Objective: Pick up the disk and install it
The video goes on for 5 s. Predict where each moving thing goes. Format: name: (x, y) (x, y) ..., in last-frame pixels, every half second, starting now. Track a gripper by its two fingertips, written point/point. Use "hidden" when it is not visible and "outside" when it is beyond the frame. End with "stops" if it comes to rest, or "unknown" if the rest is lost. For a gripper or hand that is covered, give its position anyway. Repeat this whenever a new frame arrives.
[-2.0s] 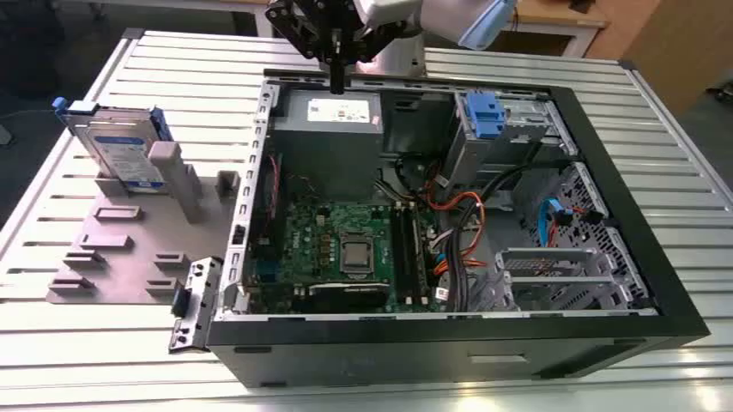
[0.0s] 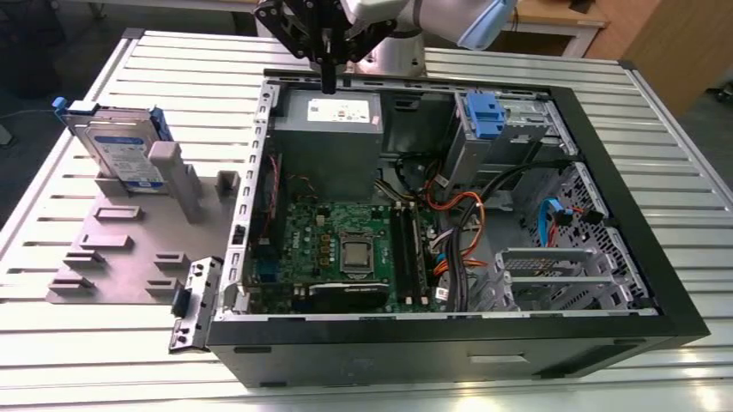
gripper: (331, 94)/(331, 94) (325, 94)/(324, 94) (318, 94)/(317, 94) (310, 94)/(309, 94) (302, 94)/(301, 94) (294, 94)/(294, 94) (288, 94)/(287, 94) (280, 94)/(280, 94) (270, 94)/(269, 94) (259, 95)/(259, 95) (247, 95)/(246, 95)

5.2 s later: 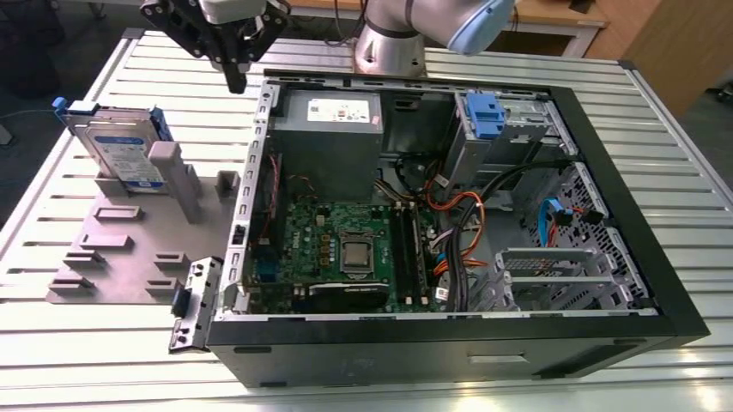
gripper: (242, 95)/(242, 95) (231, 96)/(231, 96) (221, 96)/(221, 96) (211, 97)/(211, 97) (201, 99)/(200, 99) (186, 101)/(186, 101) (174, 103)/(173, 103) (162, 105)/(162, 105) (150, 104)/(150, 104) (138, 103)/(137, 103) (126, 102)/(126, 102)

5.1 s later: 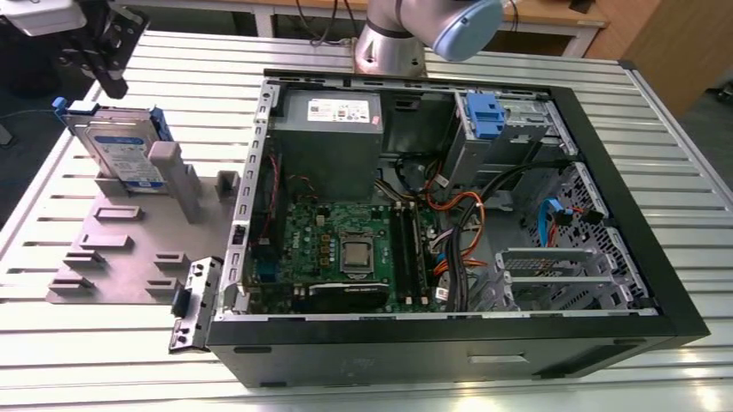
gripper: (124, 102)/(124, 102) (117, 100)/(116, 100) (110, 102)/(110, 101) (110, 103)/(109, 103) (110, 103)/(109, 103) (107, 105)/(107, 105) stops

